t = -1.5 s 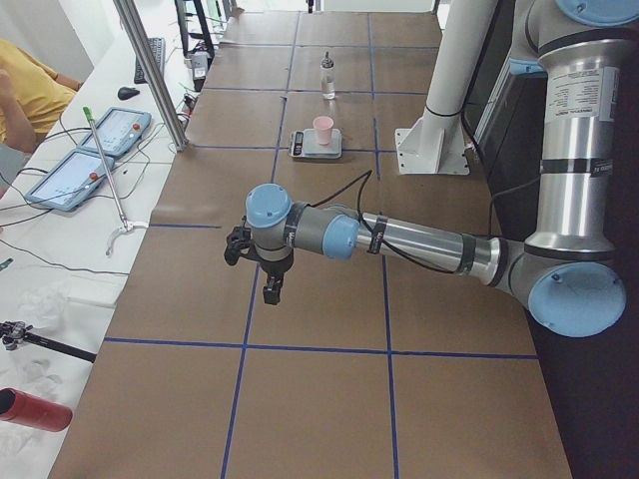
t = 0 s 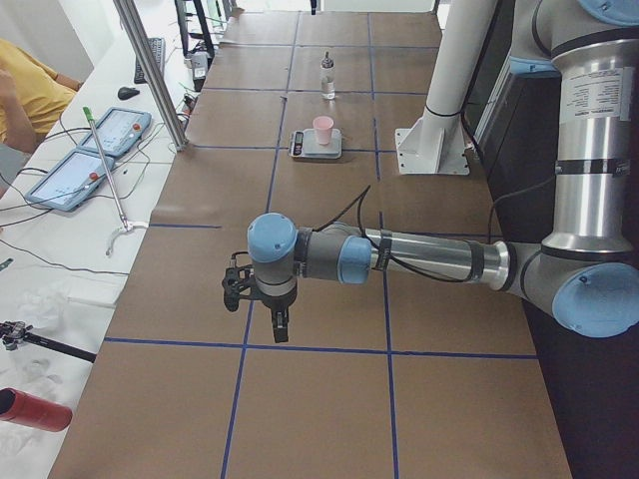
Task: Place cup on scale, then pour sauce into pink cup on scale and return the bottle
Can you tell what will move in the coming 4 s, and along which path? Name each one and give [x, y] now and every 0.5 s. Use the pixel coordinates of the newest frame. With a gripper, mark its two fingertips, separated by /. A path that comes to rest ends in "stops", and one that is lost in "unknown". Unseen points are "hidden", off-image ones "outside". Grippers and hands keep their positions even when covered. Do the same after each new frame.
robot's left gripper: [282, 335]/[281, 300] [286, 344]/[291, 309] [289, 351]/[295, 316] stops

